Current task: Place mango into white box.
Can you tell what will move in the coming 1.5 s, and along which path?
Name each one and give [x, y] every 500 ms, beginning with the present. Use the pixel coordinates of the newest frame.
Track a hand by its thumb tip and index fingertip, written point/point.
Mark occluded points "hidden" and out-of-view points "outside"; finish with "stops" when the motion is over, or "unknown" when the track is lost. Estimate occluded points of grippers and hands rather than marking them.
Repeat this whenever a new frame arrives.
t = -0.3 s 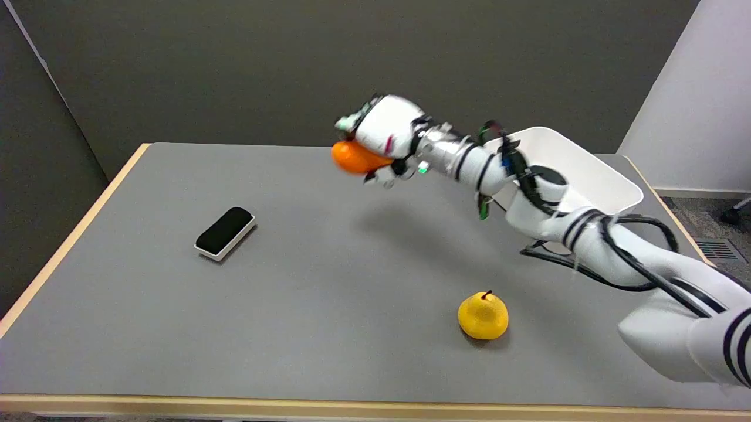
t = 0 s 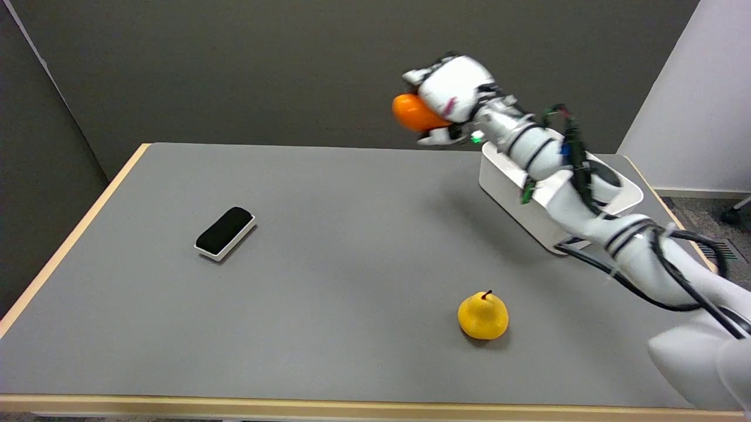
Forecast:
orange mango: [421, 114] [534, 116] [542, 156] [528, 168]
white five-fingered robot hand: [419, 142]/[410, 88] [524, 143]/[532, 90] [536, 182]/[540, 131] [512, 179]/[529, 121]

